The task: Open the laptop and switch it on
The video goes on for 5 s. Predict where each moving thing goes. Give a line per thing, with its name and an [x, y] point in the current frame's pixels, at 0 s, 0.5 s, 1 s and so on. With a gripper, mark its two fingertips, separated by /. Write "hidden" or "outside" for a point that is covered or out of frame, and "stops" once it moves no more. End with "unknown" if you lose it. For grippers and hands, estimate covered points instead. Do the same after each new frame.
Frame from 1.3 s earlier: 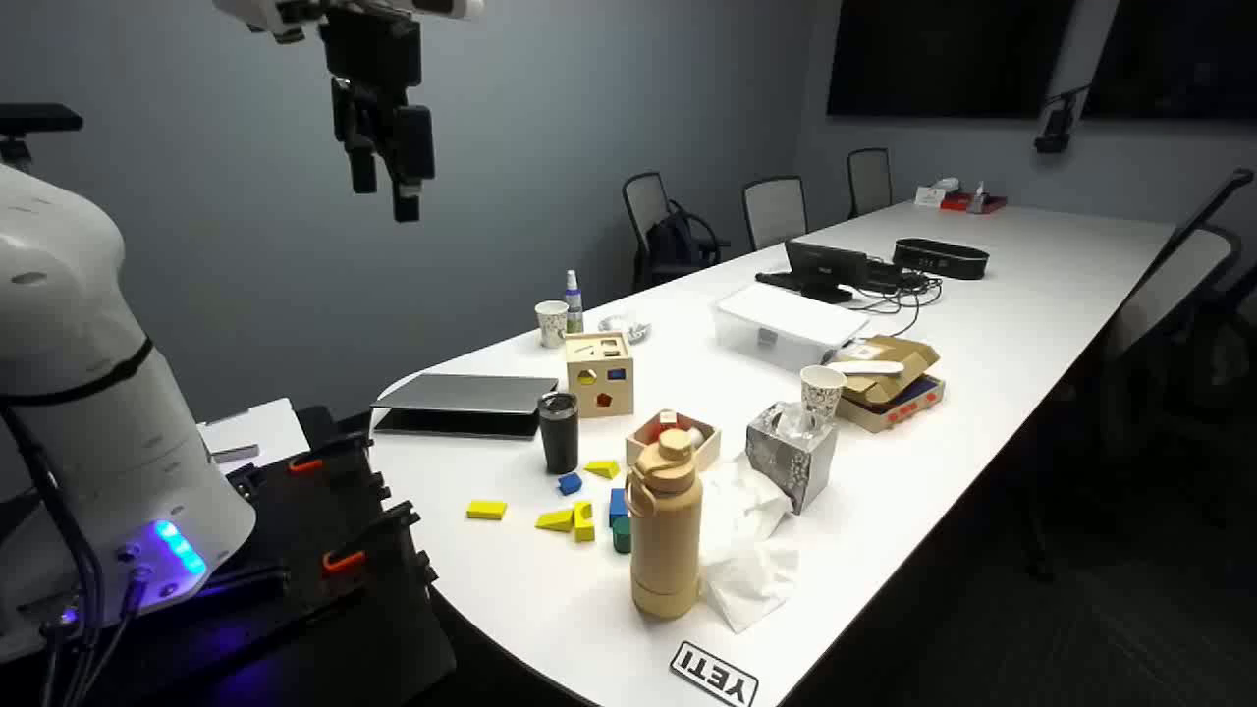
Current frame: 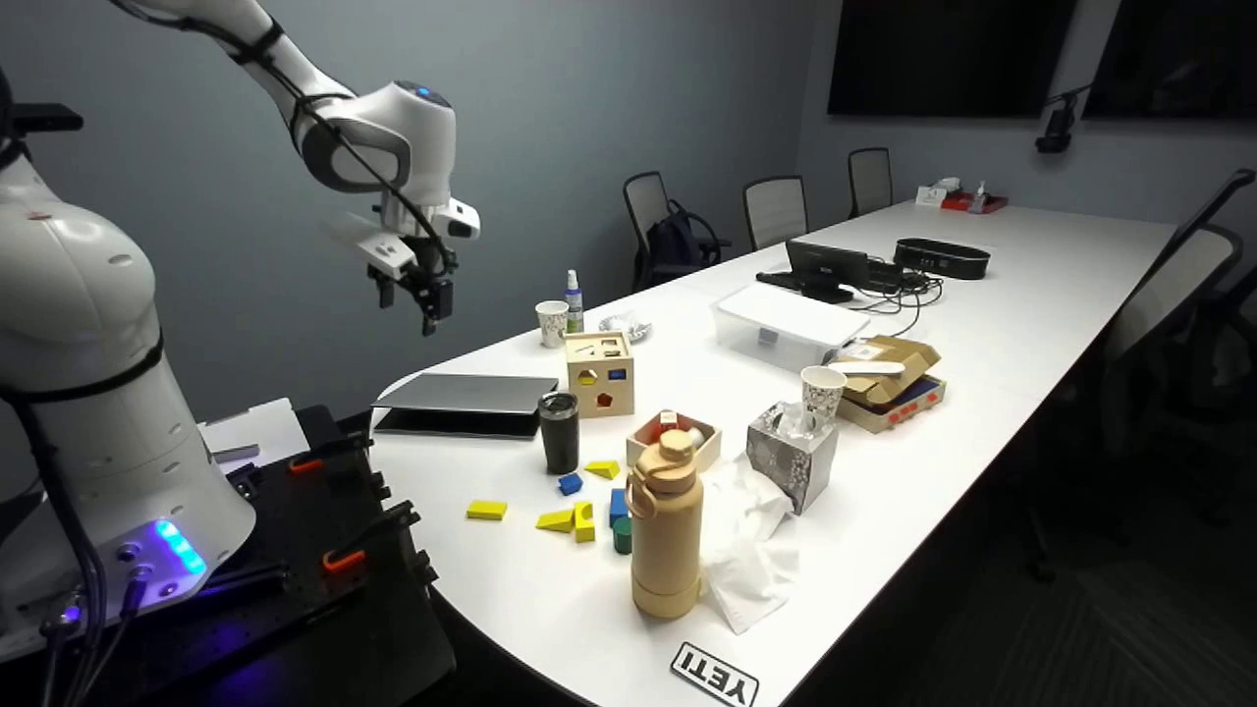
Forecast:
gray laptop: [464, 405] [464, 405] [464, 405] [464, 405] [464, 405] [465, 398] [470, 385] [474, 373] [476, 369] stops
gripper: [430, 332]/[390, 307] [437, 380]/[410, 350] [460, 408]/[438, 377] [472, 436]/[451, 405] [482, 426]/[461, 396] [479, 418]/[457, 388] [478, 375]/[452, 350] [474, 330]/[444, 308] [477, 312]/[445, 292] [479, 303]/[448, 284] [486, 294]/[454, 277]

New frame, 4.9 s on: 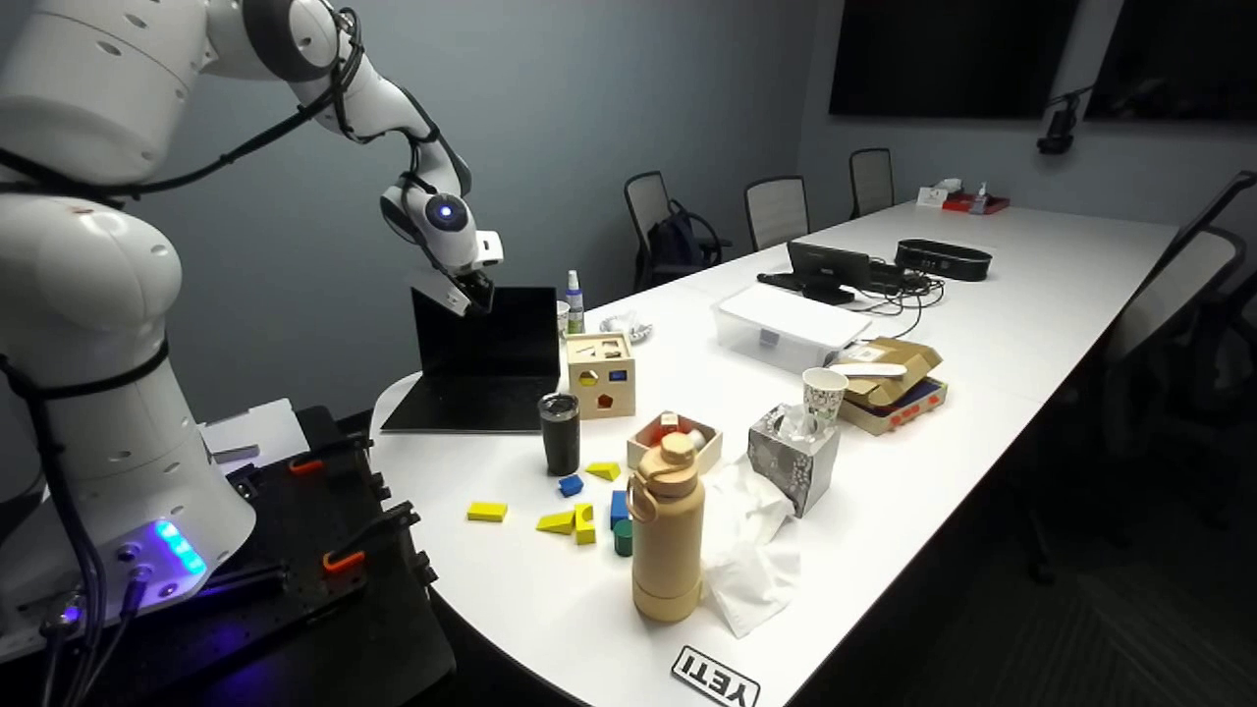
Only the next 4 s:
gripper: [483, 298]/[451, 280] [499, 283]/[464, 270] [484, 334]/[458, 325] [463, 372]/[459, 371] [469, 386]/[468, 386] [477, 396]/[476, 396] [486, 391]/[486, 391] [504, 352]/[496, 351] [505, 321]/[475, 319]

